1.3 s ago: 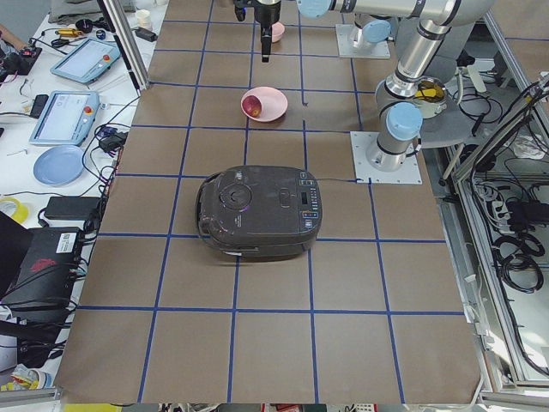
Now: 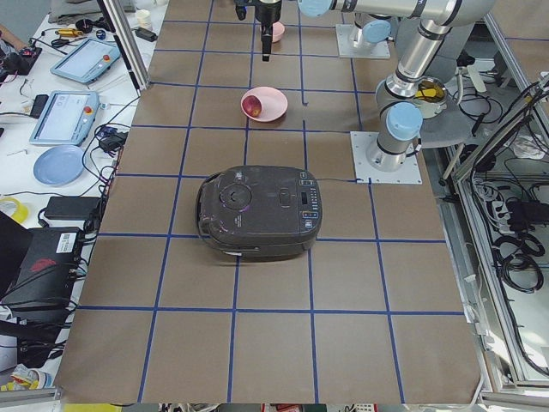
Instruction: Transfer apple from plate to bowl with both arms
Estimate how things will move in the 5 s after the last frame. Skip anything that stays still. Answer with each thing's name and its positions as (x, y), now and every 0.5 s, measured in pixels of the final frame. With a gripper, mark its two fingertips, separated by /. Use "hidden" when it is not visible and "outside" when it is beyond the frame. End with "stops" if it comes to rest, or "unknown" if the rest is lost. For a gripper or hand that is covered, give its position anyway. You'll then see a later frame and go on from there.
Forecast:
left gripper: (266, 61)/(266, 52) (266, 61)/(266, 53) (265, 62)/(266, 53) (265, 62)/(266, 53) (265, 62)/(266, 53) (265, 63)/(266, 54) (260, 77)/(261, 68) (255, 91)/(256, 82) (254, 102)/(254, 93) (256, 109)/(255, 100) (254, 106)/(253, 98)

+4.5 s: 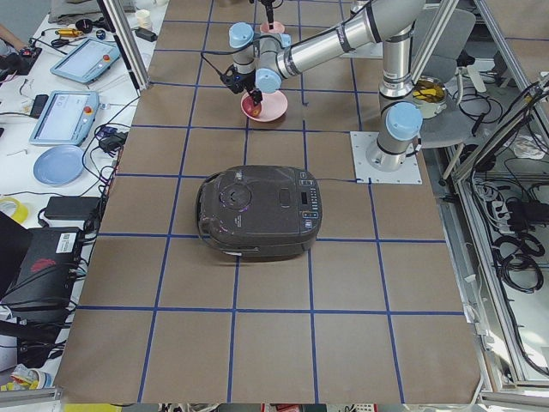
red apple: (252, 106) (250, 103) (249, 100) (248, 95) (256, 79) (263, 63) (270, 52) (271, 59) stops
small pink bowl: (273, 32) (270, 33) (268, 35) (266, 37) (268, 46) (270, 55) (271, 63) stops
left gripper: (256, 109)/(255, 100) (254, 106)/(253, 98) (252, 103)/(251, 95) (251, 99)/(250, 91) (258, 82)/(258, 75) (265, 66)/(265, 59) (271, 55)/(271, 48) (272, 62)/(272, 55) (271, 61)/(271, 52) (263, 46)/(263, 38) (261, 47)/(262, 39)

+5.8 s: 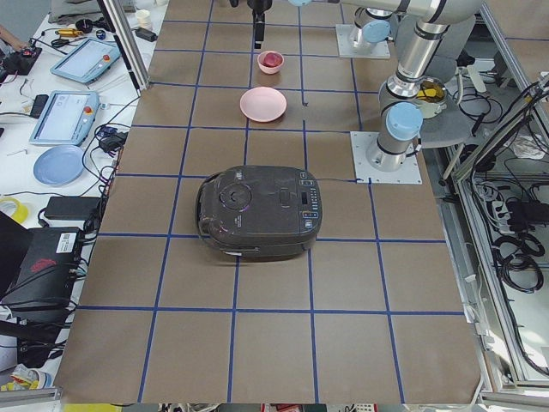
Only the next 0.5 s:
left gripper: (258, 49)/(259, 40) (248, 58)/(249, 49)

